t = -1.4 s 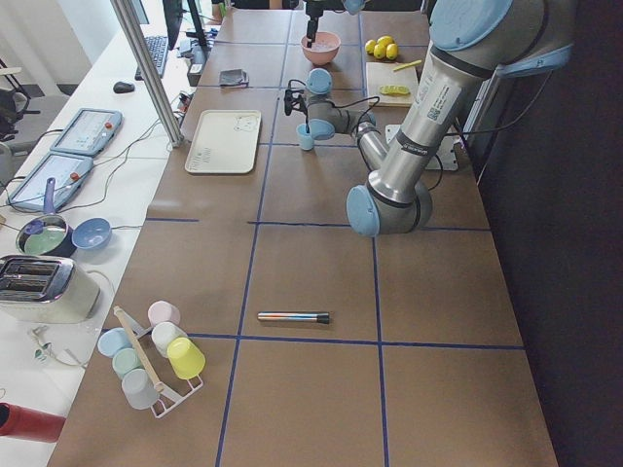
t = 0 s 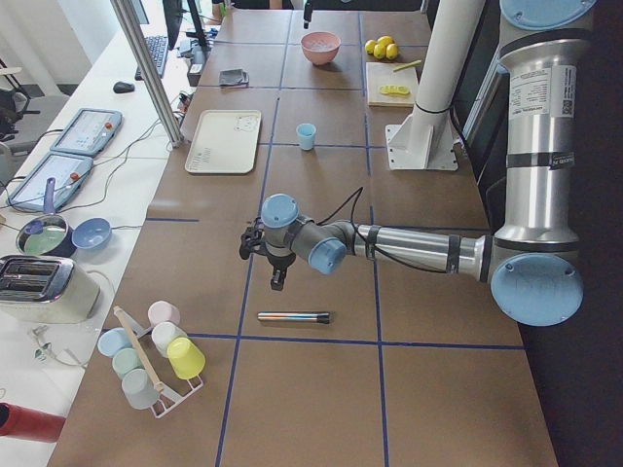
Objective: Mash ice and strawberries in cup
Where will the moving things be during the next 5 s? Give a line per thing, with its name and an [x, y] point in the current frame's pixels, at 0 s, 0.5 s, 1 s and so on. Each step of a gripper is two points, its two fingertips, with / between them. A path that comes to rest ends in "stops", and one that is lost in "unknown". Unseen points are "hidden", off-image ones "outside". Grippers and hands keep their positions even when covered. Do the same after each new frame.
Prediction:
steel muddler with black tip: [294, 317] [294, 317] [294, 317] [294, 317] [293, 287] [291, 254] [291, 216] [294, 172] [298, 128] [299, 94] [297, 91]
robot's left gripper: [280, 288]/[286, 267] [280, 318]/[283, 296] [275, 326]/[276, 304] [277, 323]/[279, 302] [280, 322]/[281, 309] [279, 302]/[279, 294] [284, 208]/[284, 201] [303, 131]/[304, 124] [294, 99]/[299, 94] [291, 86]/[295, 82] [288, 80]/[293, 76]

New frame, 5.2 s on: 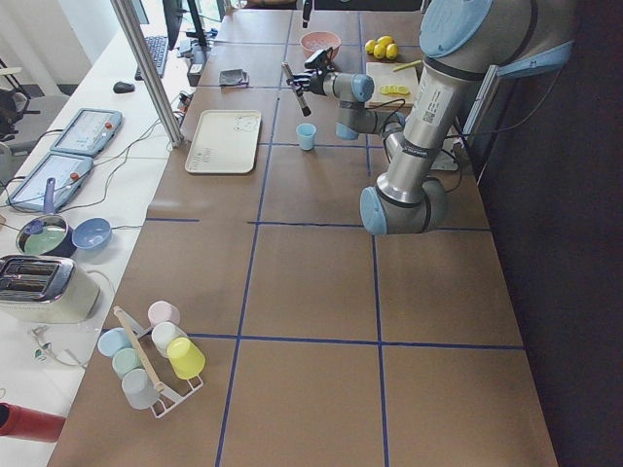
steel muddler with black tip: [296, 90] [296, 98] [296, 104] [297, 108] [299, 112] [300, 113] [300, 96] [296, 89] [280, 131] [263, 172] [277, 230]
robot's left gripper: [288, 82]/[293, 78] [290, 90]/[294, 86] [289, 98]/[293, 94] [289, 102]/[294, 98] [291, 105]/[296, 101] [292, 106]/[296, 102] [292, 90]/[297, 86] [290, 69]/[295, 66] [276, 101]/[280, 98] [251, 166]/[256, 162] [250, 228]/[253, 222]

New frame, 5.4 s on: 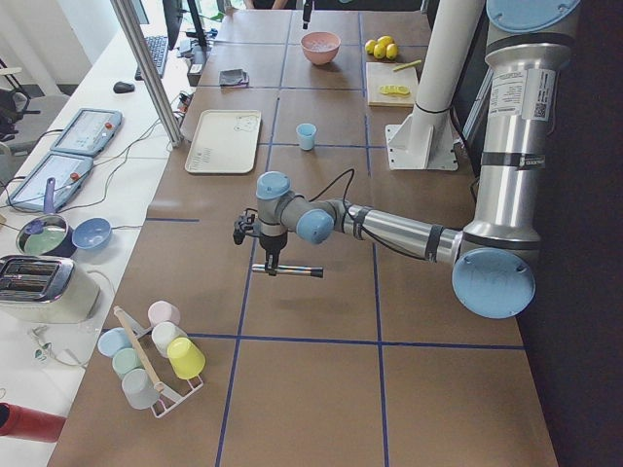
steel muddler with black tip: [287, 270] [290, 287] [293, 303] [295, 313] [296, 316] stops
robot's left gripper: [271, 272]/[273, 266] [284, 305]/[285, 298] [281, 315]/[282, 307] [281, 320]/[282, 312] [283, 323]/[284, 315] [283, 323]/[284, 315] [282, 327]/[285, 309] [272, 313]/[276, 286] [269, 294]/[277, 266] [275, 312]/[281, 279] [274, 315]/[280, 281]
robot's right gripper: [307, 34]/[309, 27] [307, 34]/[309, 27] [307, 34]/[309, 27] [307, 34]/[309, 27] [307, 34]/[309, 27] [307, 34]/[309, 27] [307, 34]/[309, 27] [307, 33]/[310, 27] [313, 27]/[314, 20] [323, 17]/[322, 9] [325, 14]/[324, 6]

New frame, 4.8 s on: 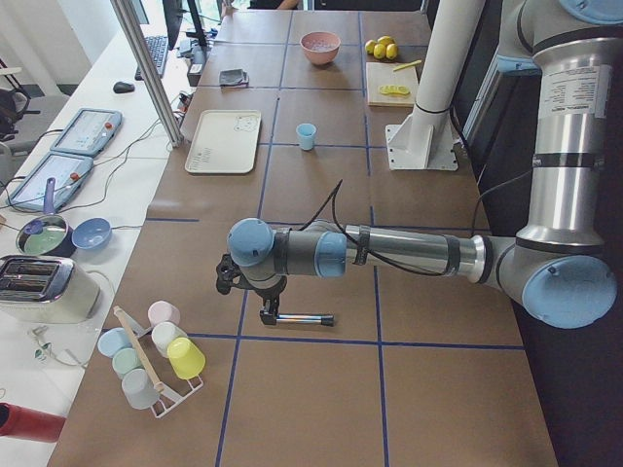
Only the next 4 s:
robot's left gripper: [275, 316]/[281, 282] [273, 319]/[279, 285] [273, 325]/[280, 291] [279, 318]/[286, 285] [280, 314]/[287, 280] [281, 313]/[288, 280] [285, 320]/[290, 286] stops

